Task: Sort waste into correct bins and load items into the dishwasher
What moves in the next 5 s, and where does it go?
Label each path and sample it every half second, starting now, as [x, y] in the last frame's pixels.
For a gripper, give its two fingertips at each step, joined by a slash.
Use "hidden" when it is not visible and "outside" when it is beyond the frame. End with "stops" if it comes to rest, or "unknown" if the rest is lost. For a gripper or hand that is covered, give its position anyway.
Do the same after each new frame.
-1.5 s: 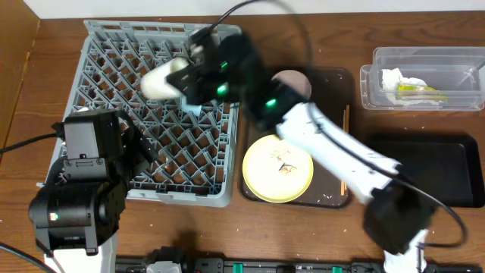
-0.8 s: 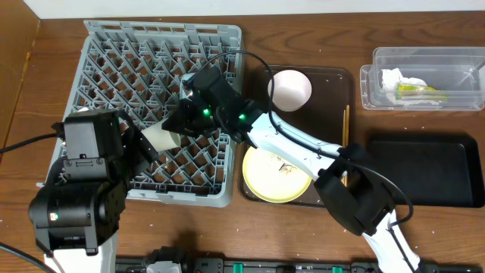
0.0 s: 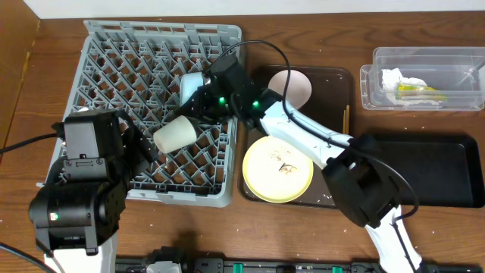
white cup: [175, 135] [182, 134] [188, 134] [193, 133] stops
pink bowl: [289, 90] [289, 91] [288, 91] [286, 94] [275, 103] hidden hidden hidden hidden [227, 90] [213, 104]
left gripper: [157, 155]/[149, 165] [157, 155]/[149, 165] [157, 155]/[149, 165] [157, 155]/[149, 165] [157, 155]/[149, 165] [157, 155]/[149, 165] [157, 155]/[149, 165] [157, 155]/[149, 165] [157, 155]/[149, 165] [157, 151]/[148, 162] [132, 159]/[127, 173]
right gripper: [175, 114]/[188, 126] [208, 109]/[222, 117] [242, 105]/[255, 107] [267, 104]/[280, 102] [263, 116]/[273, 114] [259, 120]/[268, 117] [254, 124]/[264, 120] [251, 127]/[261, 123] [250, 116]/[258, 113] [230, 100]/[236, 102] [203, 108]/[208, 114]

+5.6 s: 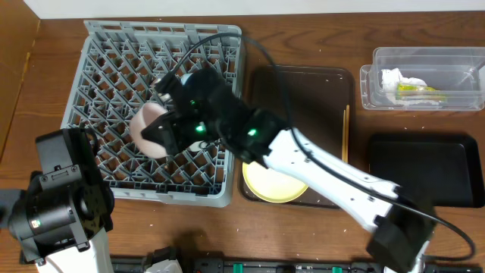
pink bowl: [150, 130] [147, 145] [149, 147] [139, 141] [124, 145] [125, 147] [139, 141] stops
left gripper: [102, 190]/[97, 202] [102, 190]/[97, 202] [102, 190]/[97, 202] [102, 190]/[97, 202] [102, 190]/[97, 202] [102, 190]/[97, 202] [102, 190]/[97, 202] [102, 190]/[97, 202] [109, 181]/[105, 195] [133, 163]/[128, 180] [164, 152]/[155, 166]
right gripper: [142, 133]/[147, 139] [134, 141]/[138, 146] [135, 136]/[139, 142] [128, 130]/[132, 135] [117, 135]/[121, 139] [119, 136]/[123, 141] [139, 135]/[144, 140] [157, 116]/[163, 126] [214, 92]/[220, 102] [313, 78]/[319, 85] [353, 89]/[361, 93]

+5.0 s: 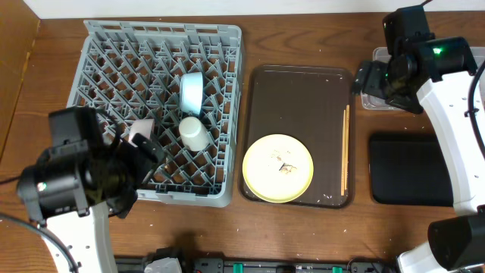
wooden chopstick: [343, 152] [343, 152] [343, 152] [343, 152] [343, 152] [340, 152] [317, 123] [288, 86] [230, 101] [223, 111] [222, 111]
left gripper: [164, 152]/[155, 166] [188, 140]/[178, 154] [174, 139]/[167, 153] [161, 140]/[153, 154] [149, 142]/[139, 155] stops
right gripper: [353, 89]/[361, 93] [328, 112]/[339, 113] [330, 132]/[345, 134] [330, 138]/[345, 140] [329, 145]/[345, 146] [334, 144]/[342, 145] [314, 116]/[319, 118] [287, 82]/[292, 83] [228, 89]/[233, 92] [238, 99]/[246, 102] [290, 111]/[302, 114]

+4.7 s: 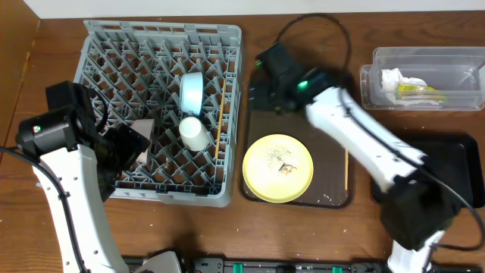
wooden chopstick: [347, 147] [347, 147] [347, 147] [347, 147] [338, 145] [304, 107] [265, 91] [234, 107] [221, 115] stops
right gripper: [249, 100]/[258, 104] [318, 118]/[331, 121] [333, 137]/[350, 139] [338, 141]/[350, 142] [334, 140]/[341, 141] [302, 101]/[307, 103] [263, 82]/[268, 84] [231, 92]/[236, 93] [221, 105]/[228, 107] [227, 120]/[236, 123] [262, 152]/[274, 149]

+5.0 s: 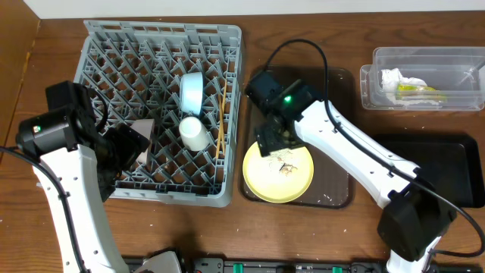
yellow plate: [278, 168] [278, 168] [278, 168] [293, 162] [308, 159] [308, 159] [308, 159] [308, 159] [310, 161] [319, 152] [331, 141]
rice and food scraps: [283, 162] [283, 162] [283, 162] [297, 156] [311, 152] hidden [311, 152] [311, 152] [313, 154] [324, 149] [336, 141]
right gripper: [262, 152]/[274, 149] [289, 143]/[302, 141] [297, 152]/[310, 152] [314, 149]/[322, 149] [327, 143]/[336, 143] [281, 160]/[292, 158] [261, 174]/[274, 170] [264, 176]/[276, 170] [274, 170]/[280, 166] [284, 157]/[288, 153] [293, 143]/[297, 139]

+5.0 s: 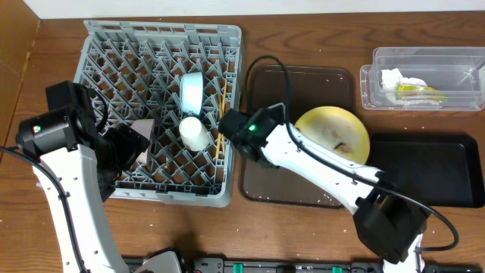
yellow plate: [331, 141] [365, 139] [398, 137] [418, 139] [425, 141] [433, 141] [434, 138] [432, 138] [436, 137] [437, 136] [435, 143]
rice and food scraps: [336, 141] [369, 148] [401, 156] [421, 157] [426, 164] [429, 174] stops
right gripper: [293, 143]/[297, 139] [336, 129]/[341, 125] [379, 115]/[385, 112] [417, 111]/[422, 109] [425, 105]/[431, 104] [437, 103]/[442, 105] [439, 100]/[443, 103] [438, 100]/[443, 103] [445, 99]/[450, 103] [449, 100]/[454, 104] [450, 108]/[456, 113]

